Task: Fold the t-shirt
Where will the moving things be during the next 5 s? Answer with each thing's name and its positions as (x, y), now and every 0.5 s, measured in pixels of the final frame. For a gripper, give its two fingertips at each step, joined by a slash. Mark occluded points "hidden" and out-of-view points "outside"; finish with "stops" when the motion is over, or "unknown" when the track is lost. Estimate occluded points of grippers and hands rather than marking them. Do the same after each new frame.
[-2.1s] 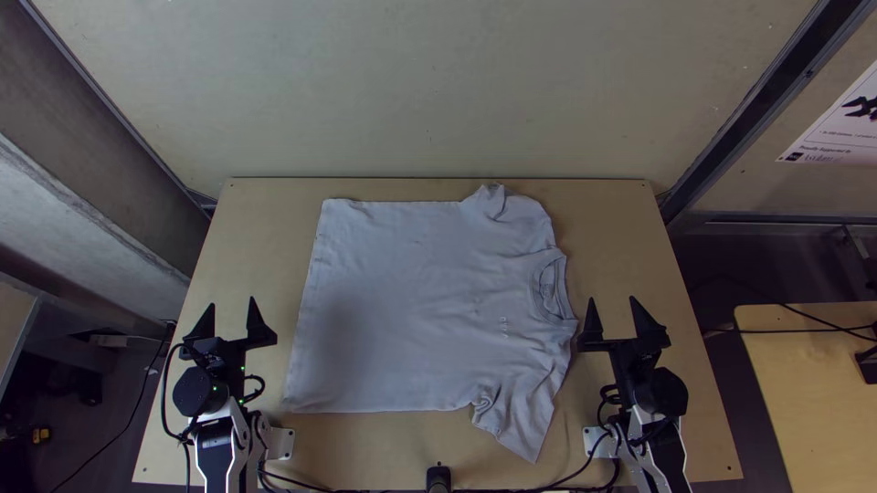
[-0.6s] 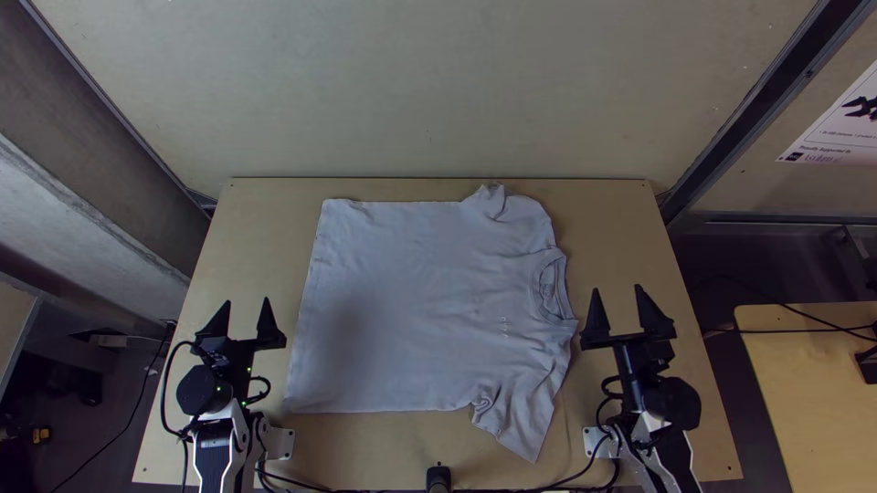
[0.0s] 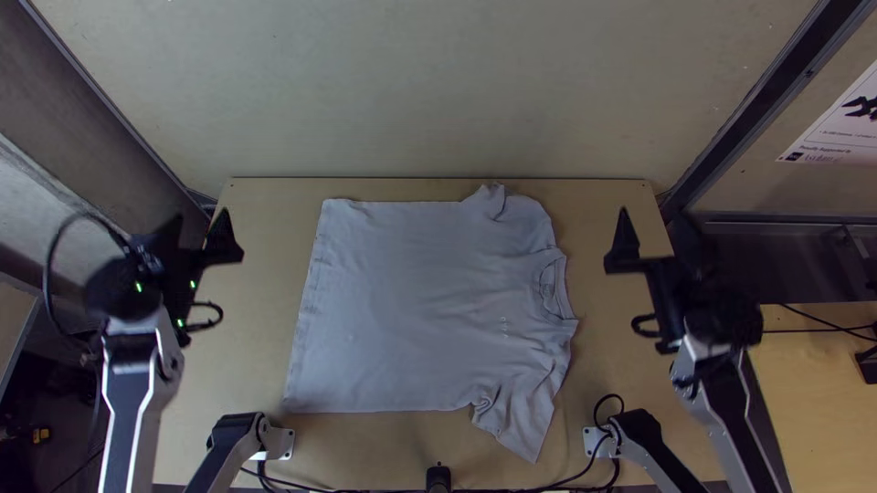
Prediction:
robot's left gripper: (186, 214)/(236, 208) (216, 173)/(260, 167) (256, 190)/(293, 183) (288, 198)/(321, 193) (296, 199)/(328, 196) (303, 208)/(335, 207) (304, 207)/(336, 206) (303, 198)/(337, 196) (304, 198)/(337, 196) (317, 198)/(322, 198) (318, 194)/(318, 194)
robot's right gripper: (617, 206)/(672, 203) (609, 147)/(660, 147) (582, 154)/(625, 157) (570, 168)/(609, 174) (566, 171)/(604, 179) (562, 173)/(598, 181) (545, 190)/(578, 196) (526, 198)/(557, 202) (515, 196)/(545, 201) (513, 197)/(542, 201) (523, 194)/(553, 200)

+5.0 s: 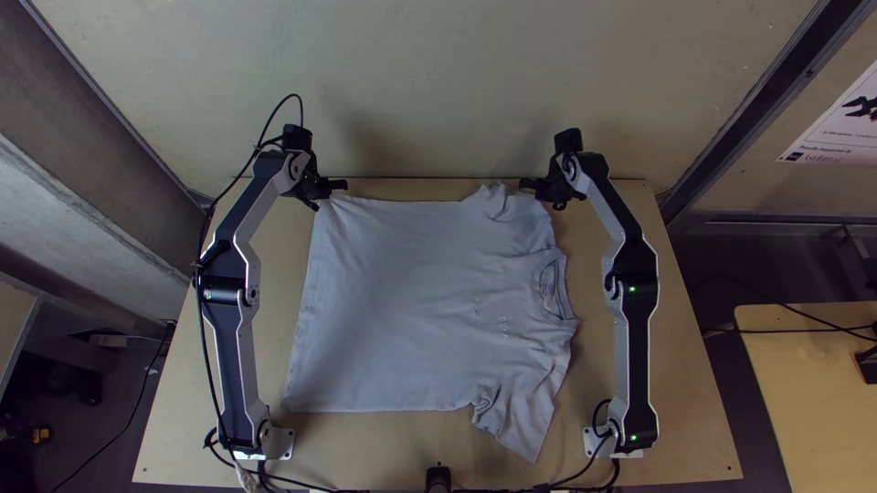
light grey t-shirt: (433, 310) (433, 308) (433, 314) (433, 322) (433, 330) stops
robot's left gripper: (318, 194)/(318, 194) (318, 195)/(318, 195) (310, 213)/(310, 213) (305, 225)/(305, 225) (299, 246)/(299, 246) (297, 275)/(297, 275) (283, 280)/(317, 277) (274, 266)/(308, 262) (262, 279)/(299, 281) (262, 350)/(297, 363) (262, 382)/(297, 401)
robot's right gripper: (523, 194)/(553, 200) (533, 192)/(565, 198) (537, 204)/(569, 209) (540, 222)/(574, 225) (544, 253)/(579, 253) (547, 279)/(582, 279) (547, 292)/(581, 291) (558, 285)/(596, 284) (577, 284)/(619, 286) (571, 302)/(615, 301) (566, 321)/(610, 322)

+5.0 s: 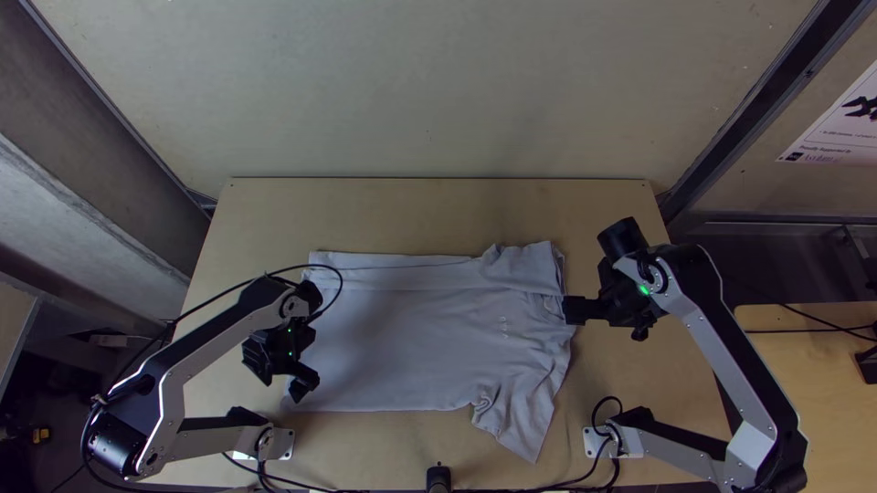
light grey t-shirt: (433, 336) (433, 336) (434, 336) (434, 335) (435, 335) (435, 334) (437, 330) (442, 318) (438, 301) (437, 292) (437, 286)
robot's left gripper: (263, 382)/(297, 402) (264, 388)/(297, 407) (268, 392)/(301, 411) (276, 380)/(309, 398) (278, 381)/(312, 398) (277, 381)/(312, 397) (283, 361)/(319, 373) (269, 342)/(306, 348) (271, 310)/(309, 316) (276, 288)/(313, 293) (281, 266)/(317, 270)
robot's right gripper: (566, 322)/(610, 323) (564, 347)/(607, 345) (560, 385)/(602, 382) (547, 412)/(587, 406) (527, 416)/(564, 408) (526, 418)/(562, 409) (526, 396)/(562, 386) (552, 372)/(590, 367) (551, 324)/(589, 321) (546, 294)/(582, 292) (542, 266)/(576, 266)

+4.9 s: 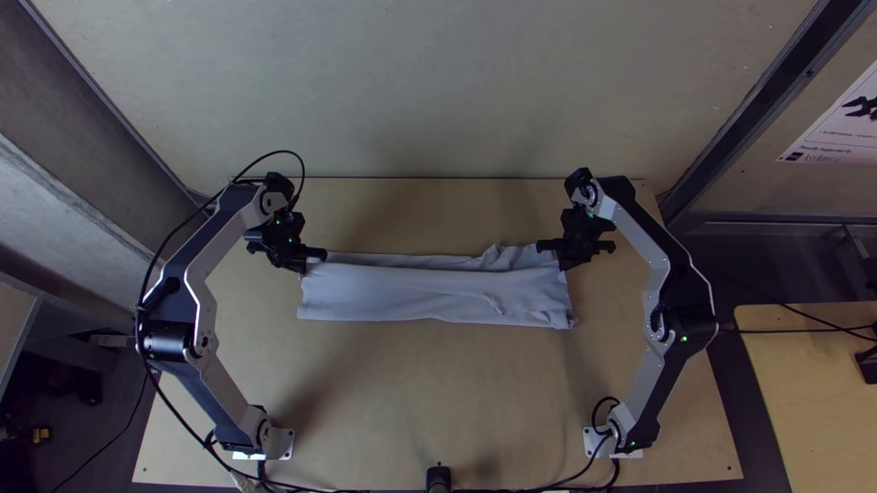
light grey t-shirt: (437, 286) (437, 285) (437, 285) (437, 285) (437, 285) (443, 285) (454, 285) (434, 287) (359, 287) (294, 287) (307, 285)
robot's left gripper: (280, 270)/(315, 275) (285, 268)/(319, 271) (287, 263)/(316, 254) (281, 284)/(304, 269) (301, 286)/(322, 274) (338, 287)/(361, 278) (346, 287)/(375, 283) (326, 291)/(356, 282) (240, 283)/(273, 273) (165, 273)/(206, 270) (209, 242)/(253, 255)
robot's right gripper: (544, 271)/(579, 270) (541, 261)/(575, 260) (574, 242)/(611, 246) (602, 194)/(645, 200) (610, 189)/(653, 195) (608, 205)/(652, 211) (605, 226)/(648, 233) (603, 233)/(645, 239) (604, 236)/(645, 243) (602, 242)/(643, 250) (608, 250)/(649, 260)

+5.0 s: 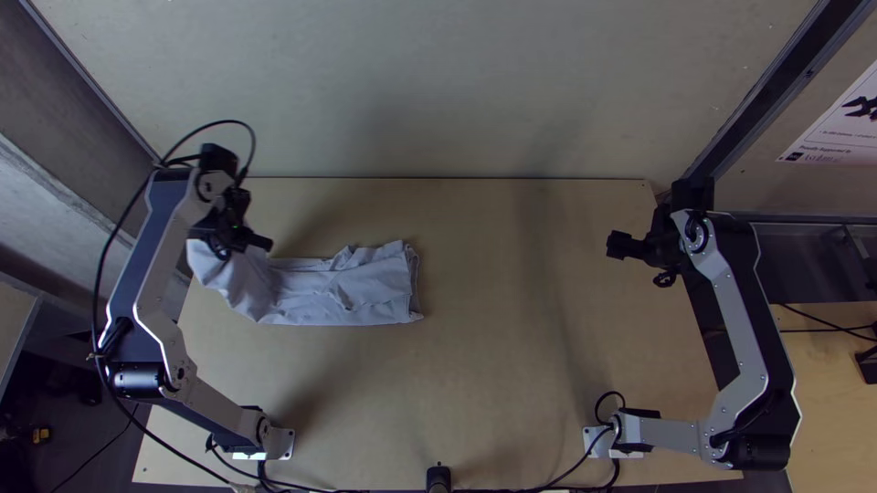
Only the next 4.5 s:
light grey t-shirt: (307, 285) (330, 286) (348, 288) stops
robot's left gripper: (209, 242)/(253, 255) (287, 251)/(324, 270) (348, 266)/(384, 280) (394, 269)/(429, 268) (356, 249)/(393, 247) (261, 222)/(304, 216) (202, 261)/(251, 257) (168, 299)/(225, 297) (218, 312)/(264, 307) (226, 308)/(271, 305)
robot's right gripper: (608, 250)/(649, 260) (618, 255)/(659, 267) (619, 260)/(660, 272) (619, 262)/(660, 274) (617, 250)/(659, 259) (633, 181)/(683, 184) (682, 210)/(749, 209) (670, 292)/(737, 289) (603, 293)/(649, 291) (596, 299)/(640, 297)

